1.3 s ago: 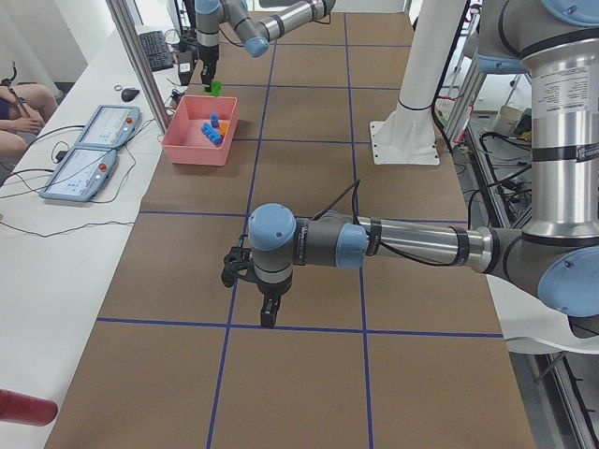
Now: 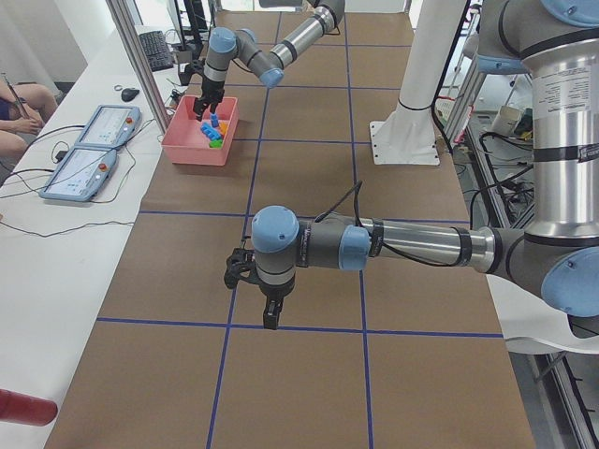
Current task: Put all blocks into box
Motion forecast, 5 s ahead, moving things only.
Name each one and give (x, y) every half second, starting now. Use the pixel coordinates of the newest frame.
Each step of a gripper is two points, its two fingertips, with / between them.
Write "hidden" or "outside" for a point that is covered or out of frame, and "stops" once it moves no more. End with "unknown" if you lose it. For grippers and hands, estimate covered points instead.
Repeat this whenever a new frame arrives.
robot's right gripper: (198, 121)/(211, 114) (200, 116)/(212, 105) (214, 86)/(222, 76) (237, 53)/(240, 45) (267, 31)/(266, 22) (294, 15)/(292, 6) (318, 7)/outside stops

